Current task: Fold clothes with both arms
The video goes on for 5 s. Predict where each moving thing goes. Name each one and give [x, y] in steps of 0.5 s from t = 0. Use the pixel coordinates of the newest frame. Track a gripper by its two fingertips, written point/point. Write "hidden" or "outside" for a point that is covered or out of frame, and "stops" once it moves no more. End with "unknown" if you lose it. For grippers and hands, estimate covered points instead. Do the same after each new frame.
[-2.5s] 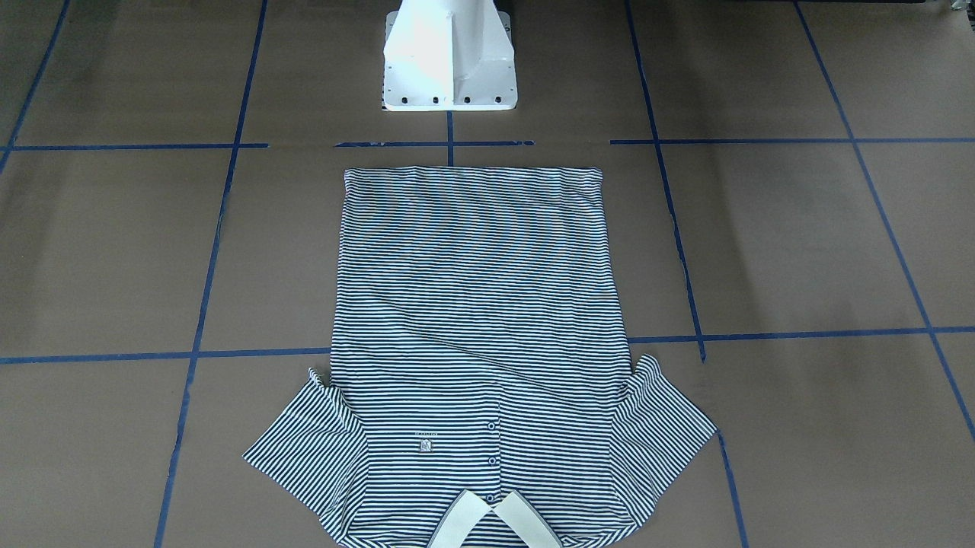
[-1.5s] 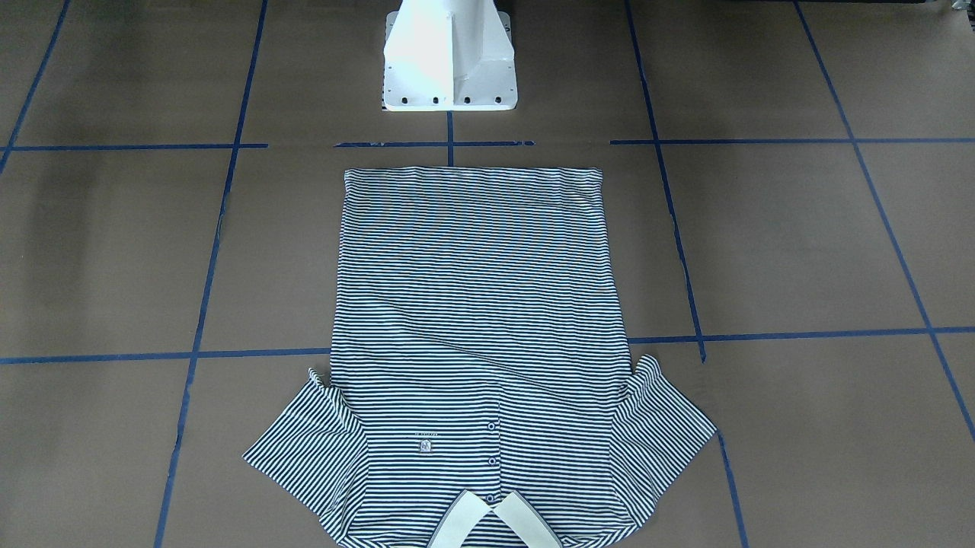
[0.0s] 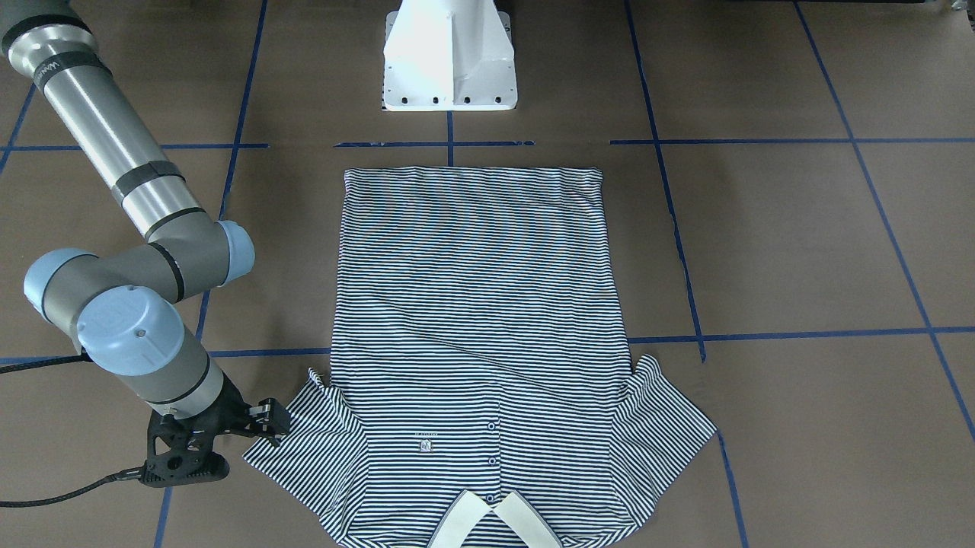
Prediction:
robot's right gripper: [277, 442]/[215, 450] [286, 443]/[227, 450] [281, 445]/[232, 451] [280, 448]/[252, 453] [283, 455]/[283, 455] [280, 460]/[275, 461] [271, 473]/[221, 487] [281, 468]/[219, 486] [282, 457]/[225, 473] [270, 460]/[245, 468] [271, 464]/[270, 465]

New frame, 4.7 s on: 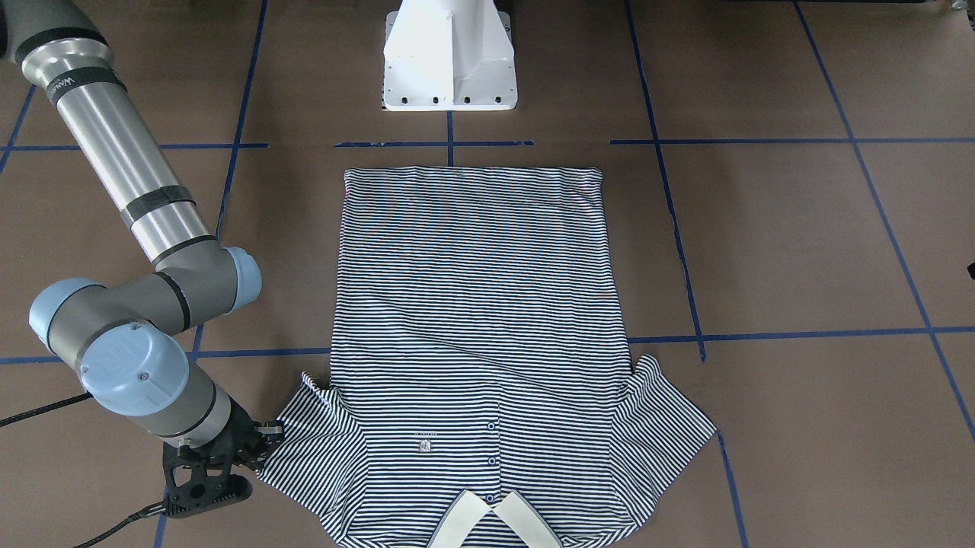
robot's left gripper: outside outside outside outside outside outside/[947, 302] [852, 352]/[788, 348] [775, 402]/[720, 411] [731, 410]/[678, 419] [726, 419]/[675, 427] [726, 423]/[679, 431]
robot's right gripper: [262, 465]/[259, 465] [292, 455]/[291, 455] [366, 416]/[365, 416] [404, 444]/[403, 444] [415, 447]/[393, 453] [450, 412]/[386, 428] [394, 336]/[325, 344] [360, 306]/[292, 314] stops

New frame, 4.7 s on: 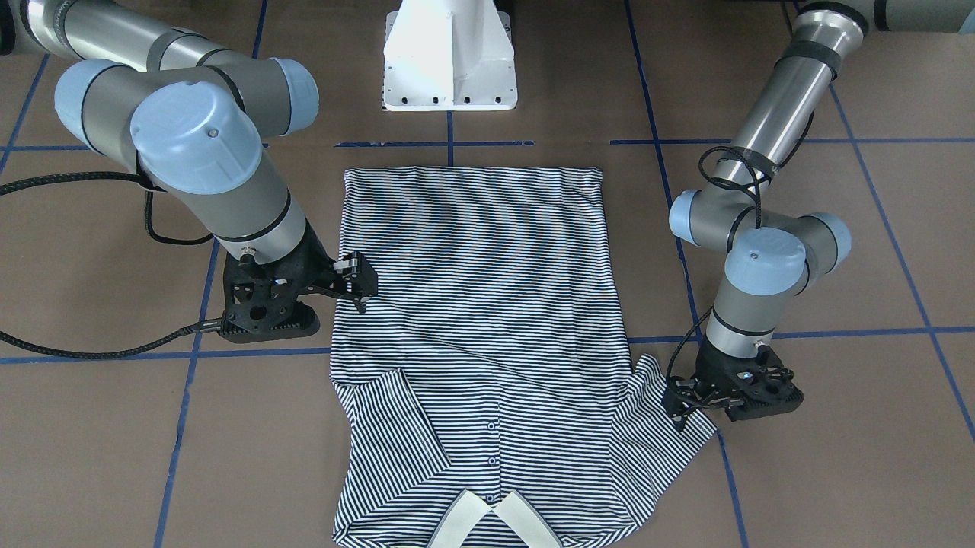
robot's left gripper: [727, 421]/[678, 429] [721, 426]/[683, 432] [701, 433]/[691, 434] [673, 425]/[672, 426] [598, 415]/[597, 415] [559, 435]/[558, 436] [557, 433]/[528, 441] [575, 386]/[519, 392] [642, 288]/[585, 286] [675, 242]/[620, 238] [675, 239]/[620, 234]
robot's right gripper: [361, 307]/[293, 315] [363, 308]/[295, 317] [363, 313]/[296, 322] [364, 313]/[296, 323] [359, 314]/[292, 324] [356, 315]/[290, 324] [356, 316]/[290, 325] [350, 300]/[286, 304] [345, 215]/[289, 215] [365, 168]/[316, 166] [371, 164]/[324, 161]

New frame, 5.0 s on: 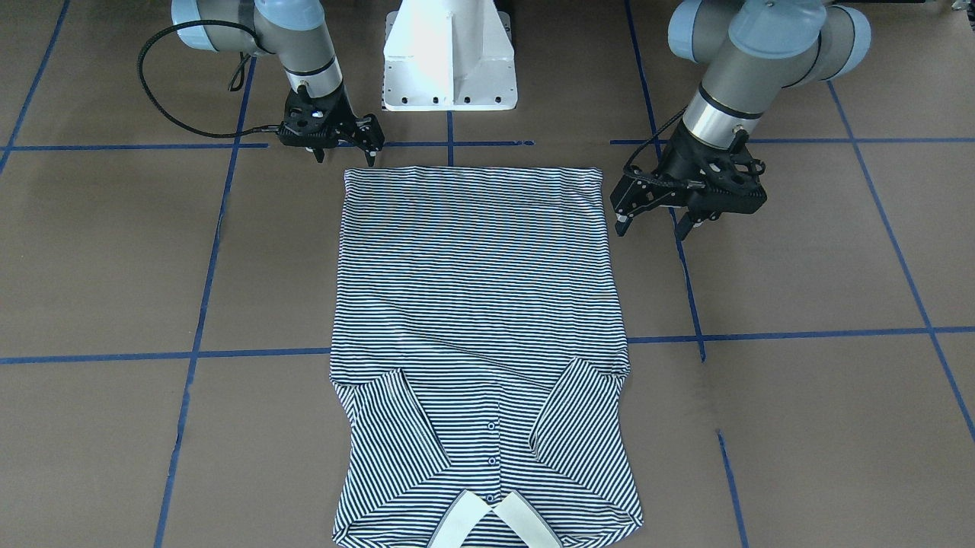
robot's left gripper: [675, 239]/[620, 234] [672, 239]/[616, 233] [672, 240]/[617, 235] [672, 239]/[616, 234] [671, 239]/[615, 233] [650, 218]/[600, 220] [614, 171]/[573, 184] [611, 171]/[574, 186] [611, 173]/[576, 187] [603, 176]/[579, 186] [587, 180]/[586, 180]
robot's right gripper: [371, 164]/[324, 161] [377, 173]/[331, 170] [374, 179]/[332, 176] [371, 180]/[346, 178] [362, 181]/[359, 181] [364, 176]/[362, 176] [368, 171]/[367, 171] stops

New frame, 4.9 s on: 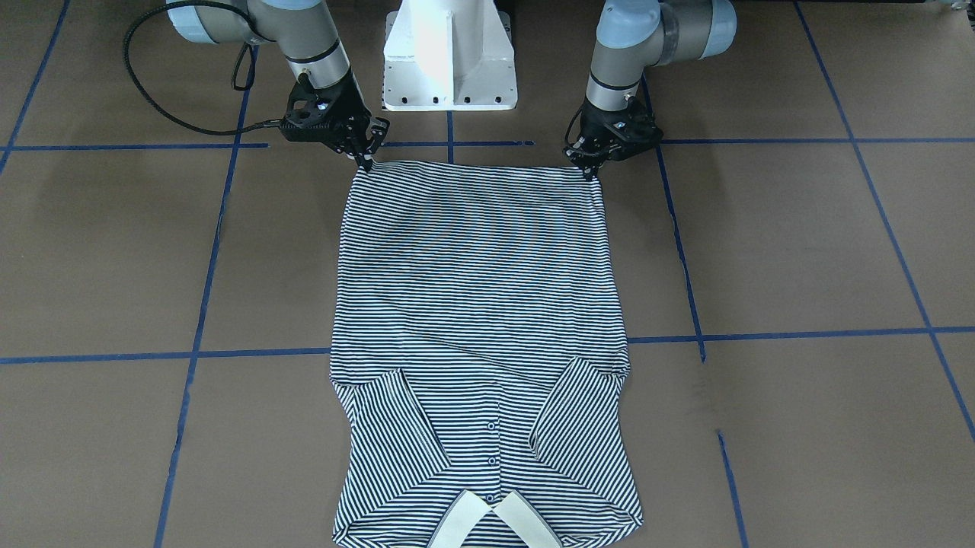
striped polo shirt: [481, 365] [476, 331] [471, 296] [467, 265] [476, 301] [484, 338] stops
robot's left gripper: [590, 180]/[586, 182] [584, 164]/[583, 164] [559, 90]/[559, 90] [548, 65]/[547, 65] [575, 113]/[574, 113] [597, 201]/[596, 202] [628, 313]/[627, 314] [642, 353]/[641, 354] [642, 357]/[642, 358] stops
robot's right gripper: [368, 169]/[367, 169] [360, 160]/[359, 160] [327, 111]/[326, 111] [328, 95]/[326, 95] [327, 182]/[325, 183] [337, 303]/[335, 303] [353, 388]/[352, 388] [355, 420]/[353, 421] [355, 436]/[354, 436] [354, 442]/[352, 442] [363, 442]/[361, 442]

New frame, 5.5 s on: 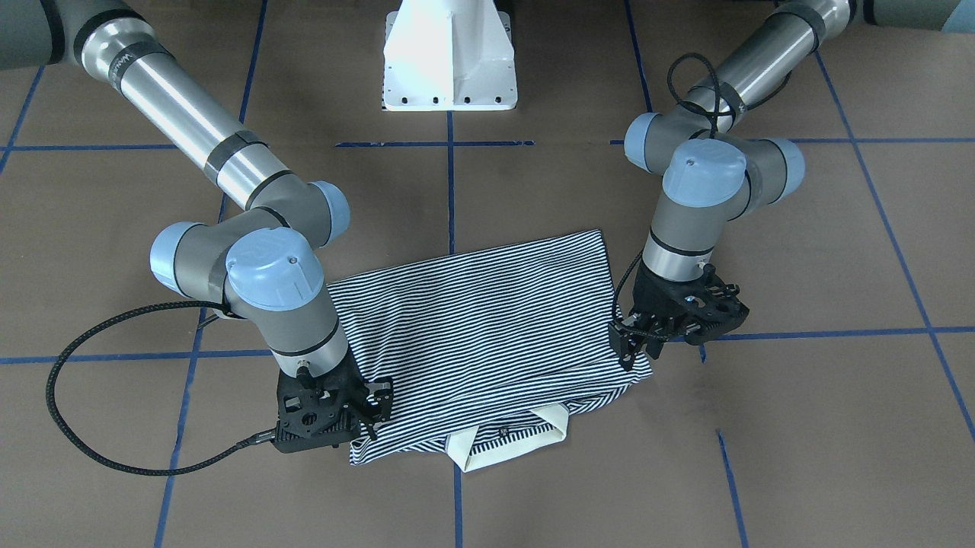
striped polo shirt: [484, 344] [484, 344] [484, 344] [484, 344] [484, 344] [484, 344] [465, 330] [418, 293] [370, 257] [356, 235] [355, 222]
robot's left gripper: [648, 360]/[626, 369] [656, 344]/[607, 360] [641, 325]/[591, 337] [638, 319]/[587, 329] [636, 316]/[585, 325] [638, 312]/[587, 321] [637, 312]/[587, 320] [635, 310]/[585, 319] [628, 305]/[577, 312] [613, 293]/[562, 299] [563, 240]/[518, 250]
robot's right gripper: [373, 437]/[342, 443] [367, 399]/[306, 412] [362, 313]/[306, 324] [361, 286]/[307, 296] [358, 286]/[307, 295] [342, 292]/[328, 294] [332, 292]/[332, 292] [299, 258]/[298, 258] [258, 157]/[257, 158] [281, 93]/[274, 94] [335, 93]/[294, 107]

